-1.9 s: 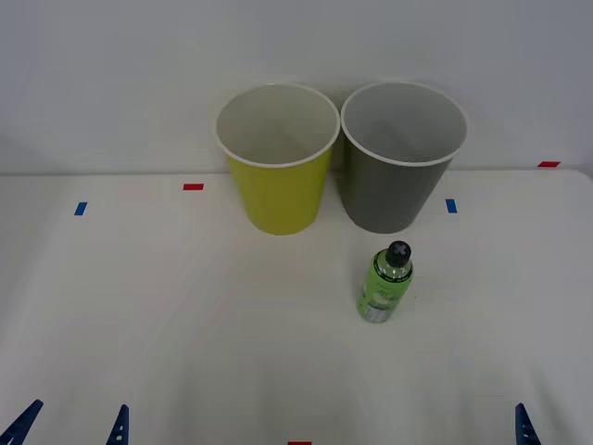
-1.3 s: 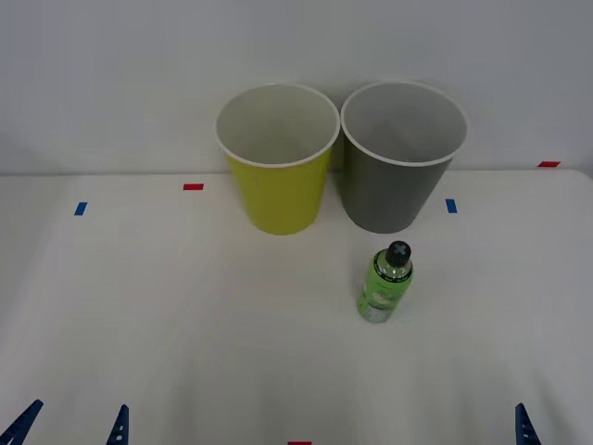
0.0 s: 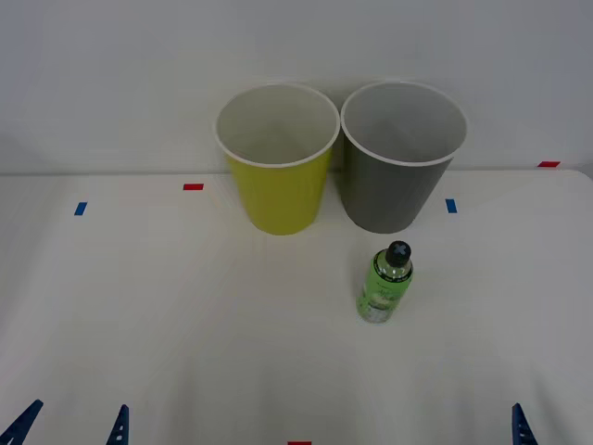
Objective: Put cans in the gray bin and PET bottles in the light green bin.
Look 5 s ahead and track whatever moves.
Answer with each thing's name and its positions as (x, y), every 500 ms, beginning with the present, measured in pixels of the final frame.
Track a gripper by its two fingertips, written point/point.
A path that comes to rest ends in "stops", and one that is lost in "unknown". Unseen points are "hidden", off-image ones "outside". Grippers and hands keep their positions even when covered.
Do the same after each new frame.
green-labeled PET bottle with black cap: (385, 284) (385, 284) (385, 284) (385, 284) (385, 284) (385, 284) (385, 284) (389, 282) (392, 284) (401, 286) (406, 265)
robot's right gripper: (520, 407)/outside (490, 390)/(569, 382) (455, 384)/(525, 363) (409, 361)/(470, 333) (373, 318)/(430, 294) (357, 290)/(413, 267) (356, 273)/(411, 253) (364, 266)/(398, 254) (378, 260)/(387, 257) (382, 265)/(393, 261) (392, 249)/(403, 245)

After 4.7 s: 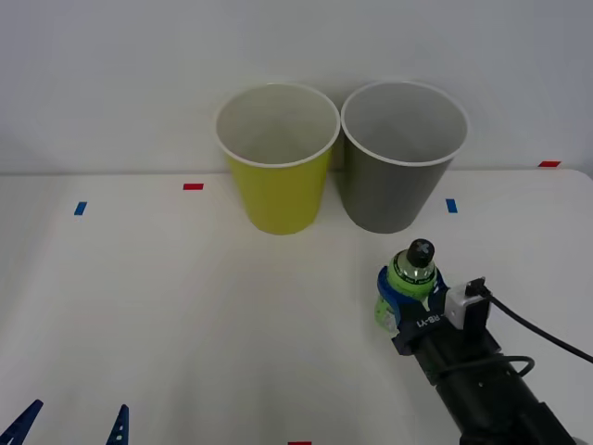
green-labeled PET bottle with black cap: (405, 286) (407, 254) (407, 225) (397, 191) (380, 133) (344, 65) (326, 29) (298, 19) (273, 33) (265, 36) (265, 35)
robot's right gripper: (391, 262)/(401, 258) (393, 237)/(404, 234) (394, 203)/(406, 200) (377, 166)/(390, 165) (362, 106)/(375, 106) (320, 18)/(336, 19) outside outside (244, 0)/outside (242, 1)/outside (228, 4)/outside

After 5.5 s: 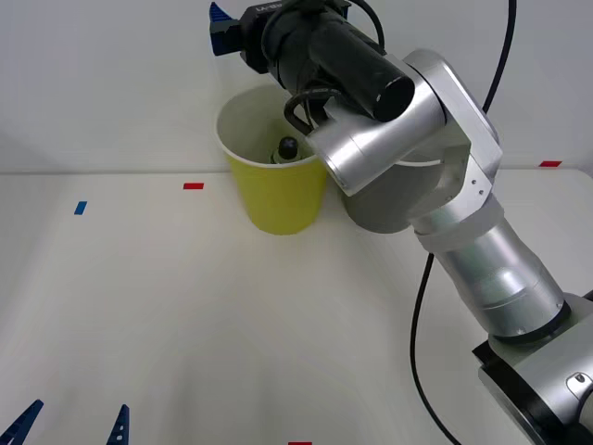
green-labeled PET bottle with black cap: (284, 182) (272, 170) (268, 171) stops
robot's right gripper: (211, 0)/outside outside outside outside (453, 66)/(540, 67) (466, 137)/(547, 139) (455, 142)/(533, 139) (474, 227)/(552, 217) (497, 299)/(573, 292) (498, 380)/(569, 374) (497, 393)/(567, 387)

